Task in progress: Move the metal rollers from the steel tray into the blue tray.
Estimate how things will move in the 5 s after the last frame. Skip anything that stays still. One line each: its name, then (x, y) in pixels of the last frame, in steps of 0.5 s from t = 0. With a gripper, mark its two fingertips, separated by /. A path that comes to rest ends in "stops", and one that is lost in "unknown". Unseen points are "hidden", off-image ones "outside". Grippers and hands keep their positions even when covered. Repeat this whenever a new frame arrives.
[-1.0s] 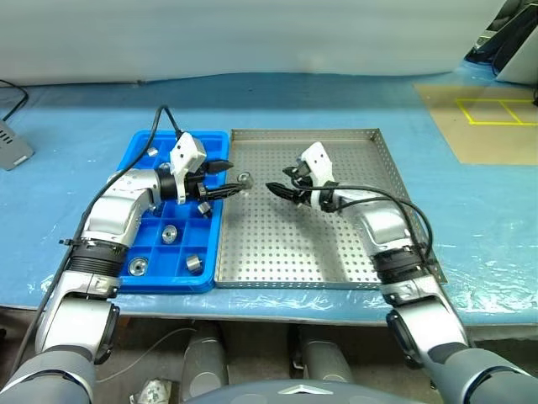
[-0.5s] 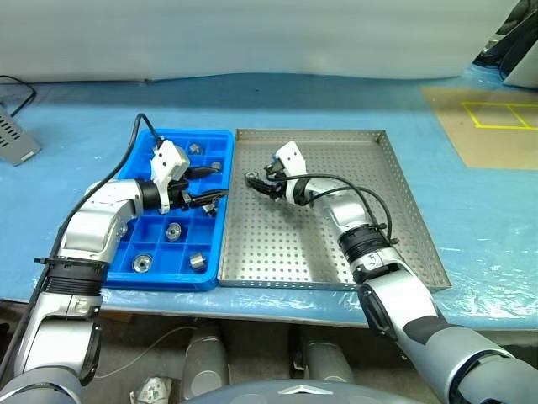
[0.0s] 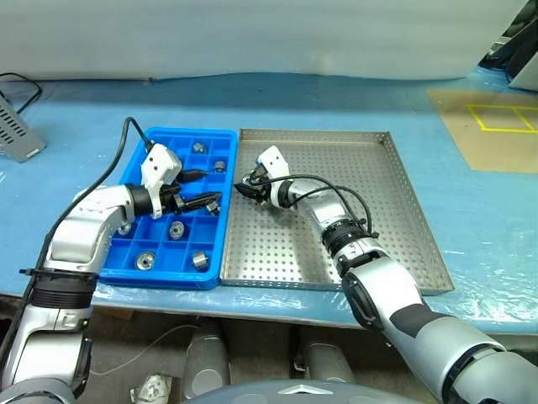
metal roller: (250, 179) (244, 183) (258, 162) (212, 159) (178, 166) (187, 171) (199, 162) (206, 159) (203, 164) (207, 170) (207, 175)
left gripper: (208, 173)/(222, 194) (208, 173)/(222, 194) (210, 170)/(224, 192) (170, 173)/(188, 192) (114, 196)/(143, 211) (111, 195)/(141, 209) (128, 181)/(155, 196) (145, 175)/(169, 190) (161, 173)/(182, 189) (148, 177)/(171, 193) (156, 175)/(179, 190)
right gripper: (250, 173)/(234, 185) (247, 177)/(236, 186) (263, 156)/(250, 167) (215, 151)/(204, 167) (183, 158)/(171, 176) (195, 165)/(180, 180) (205, 156)/(192, 170) (211, 153)/(199, 167) (208, 157)/(197, 169) (208, 161)/(199, 174) (217, 160)/(206, 177)

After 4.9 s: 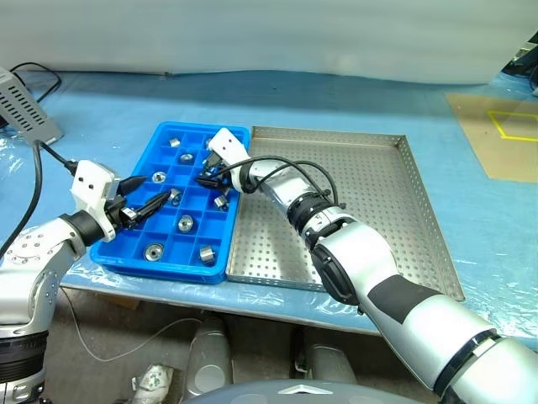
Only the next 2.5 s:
left gripper: (147, 177)/(171, 192) (191, 168)/(211, 185) (235, 160)/(250, 178) (241, 164)/(256, 181) (238, 164)/(254, 180) (236, 163)/(253, 178)
right gripper: (204, 162)/(195, 179) (266, 152)/(251, 166) (329, 141)/(307, 152) (341, 157)/(318, 164) (338, 160)/(315, 166) (337, 157)/(314, 163)

